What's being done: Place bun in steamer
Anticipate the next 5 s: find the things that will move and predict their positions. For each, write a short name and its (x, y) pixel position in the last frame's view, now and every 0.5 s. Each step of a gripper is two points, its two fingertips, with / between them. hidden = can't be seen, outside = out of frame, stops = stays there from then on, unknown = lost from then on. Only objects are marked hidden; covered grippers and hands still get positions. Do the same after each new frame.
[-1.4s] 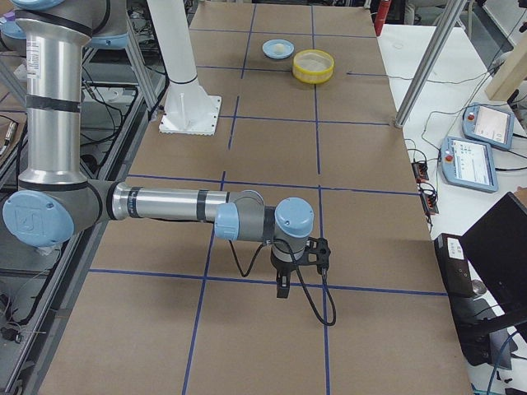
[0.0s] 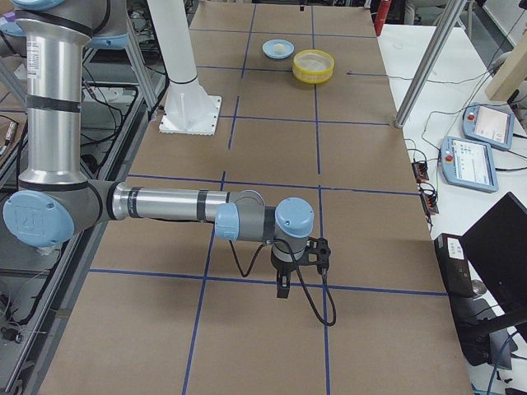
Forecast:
white bun: (278, 49) (278, 49) (278, 49) (278, 49) (278, 49) (278, 49) (278, 49) (278, 49) (279, 48) (280, 46) (284, 38)
right gripper: (302, 11)/(302, 7) (294, 23)/(294, 19) (285, 35)/(286, 31) (279, 45)/(280, 41) (278, 47)/(279, 43) (277, 49)/(278, 45) (277, 51)/(278, 47) (277, 50)/(278, 47) (278, 50)/(278, 47) (278, 47)/(279, 44) (283, 40)/(284, 37)

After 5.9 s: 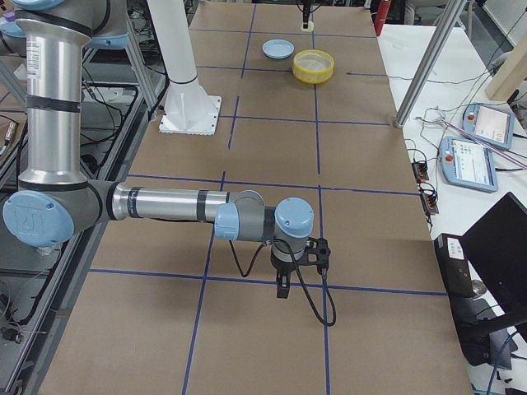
white bun: (307, 26) (310, 47) (309, 60) (309, 64) stops
right gripper: (306, 28)/(306, 25) (307, 48)/(308, 45) (308, 61)/(309, 57) (308, 64)/(309, 61) (309, 64)/(309, 60) (312, 54)/(313, 50) (317, 22)/(317, 18) outside outside outside outside

